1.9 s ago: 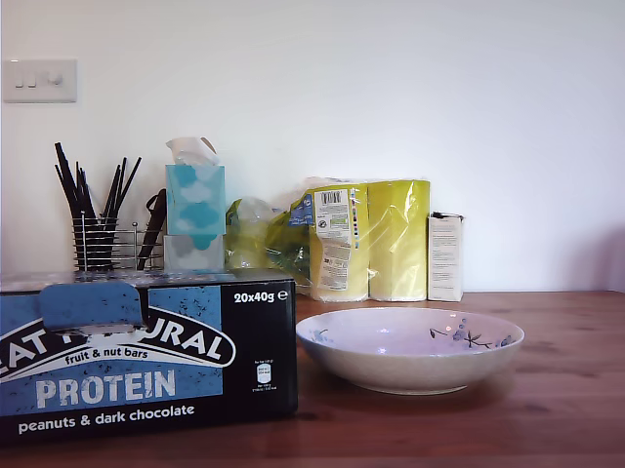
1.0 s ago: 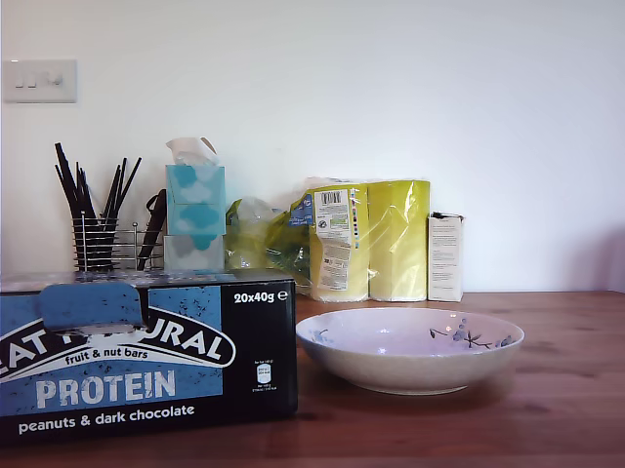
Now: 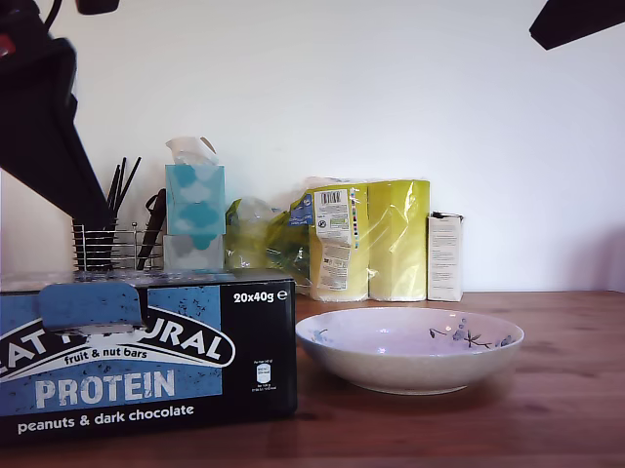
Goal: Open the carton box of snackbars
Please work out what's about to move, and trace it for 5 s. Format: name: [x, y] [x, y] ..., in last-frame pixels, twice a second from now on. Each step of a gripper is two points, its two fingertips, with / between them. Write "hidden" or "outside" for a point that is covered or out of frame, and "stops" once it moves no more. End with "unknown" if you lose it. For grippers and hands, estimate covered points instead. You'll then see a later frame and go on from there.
black and blue snack bar carton: [145, 352] [145, 352] [145, 352] [145, 352] [145, 352] [144, 339] [143, 318] [142, 295] [142, 314] [143, 321] [143, 321]
left gripper: [104, 229]/[113, 220] [53, 209]/[66, 201] [58, 226]/[69, 217] [101, 273]/[110, 265] [115, 298]/[125, 288] [127, 280]/[139, 270] [145, 238]/[156, 230] [159, 181]/[169, 175] [133, 133]/[143, 127] [147, 165]/[155, 158] [118, 249]/[128, 241]
right gripper: [530, 32]/[546, 49] [535, 35]/[551, 53] [537, 37]/[553, 55] [539, 38]/[555, 55] [538, 38]/[555, 56] [537, 37]/[554, 55] [536, 36]/[552, 54] [534, 33]/[550, 50] [536, 33]/[551, 50] [539, 0]/[547, 0] outside

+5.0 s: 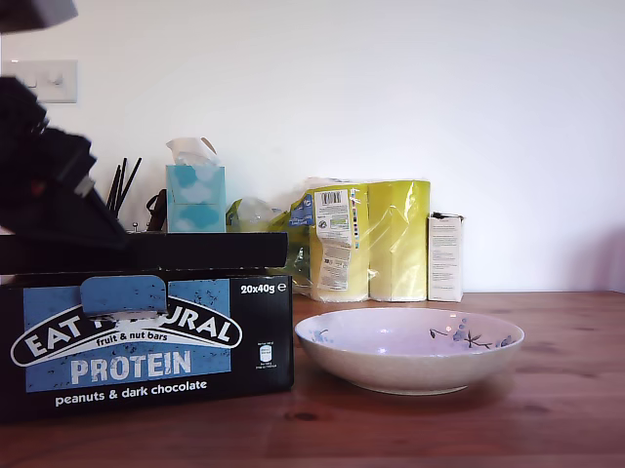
black and blue snack bar carton: [143, 321] [143, 321] [143, 314] [141, 290] [140, 270] [141, 269] [145, 295] [144, 330] [146, 340] [143, 309] [143, 312]
left gripper: [118, 249]/[128, 241] [142, 281]/[151, 273] [149, 294]/[160, 282] [148, 230]/[159, 211] [120, 166]/[128, 142] [120, 164]/[127, 138] [136, 209]/[146, 185] [146, 267]/[158, 260] [123, 290]/[137, 283] [156, 207]/[164, 199] [120, 181]/[129, 173]

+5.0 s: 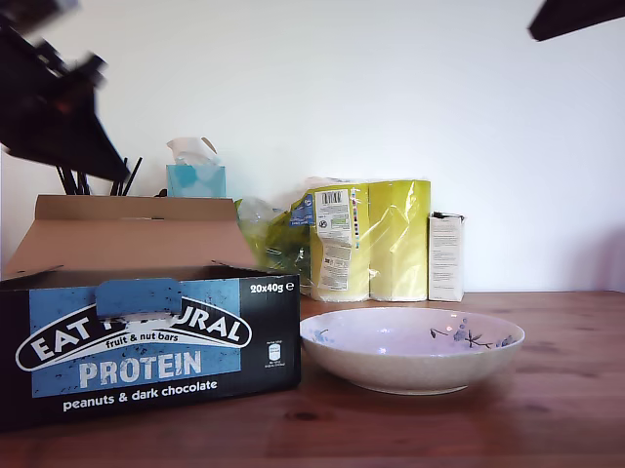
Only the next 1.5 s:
left gripper: [120, 181]/[129, 173] [15, 98]/[23, 90] outside outside
right gripper: [529, 28]/[538, 41] [560, 37]/[566, 50] outside outside

